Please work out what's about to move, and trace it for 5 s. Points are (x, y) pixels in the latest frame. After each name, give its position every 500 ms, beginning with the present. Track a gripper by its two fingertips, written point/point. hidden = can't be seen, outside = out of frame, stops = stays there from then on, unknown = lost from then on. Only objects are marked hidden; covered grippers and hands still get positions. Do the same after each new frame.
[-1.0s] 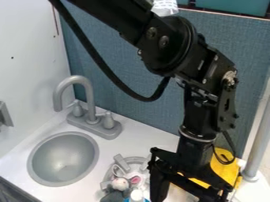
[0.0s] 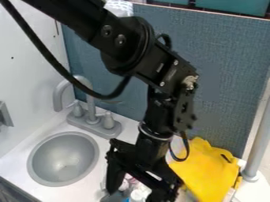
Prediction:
blue detergent bottle: (137, 198) (137, 198) (137, 198) (134, 196) (129, 193) (115, 189) (64, 180) (66, 183) (68, 182) (70, 182) (73, 182)
black robot gripper: (111, 193)/(150, 200) (113, 193)/(149, 200) (112, 195)/(146, 200) (110, 192)/(138, 198) (107, 184)/(129, 190) (95, 174)/(111, 181) (44, 159)/(62, 164) (45, 164)/(62, 169) (44, 161)/(65, 166) (42, 158)/(68, 163) (41, 155)/(71, 160)

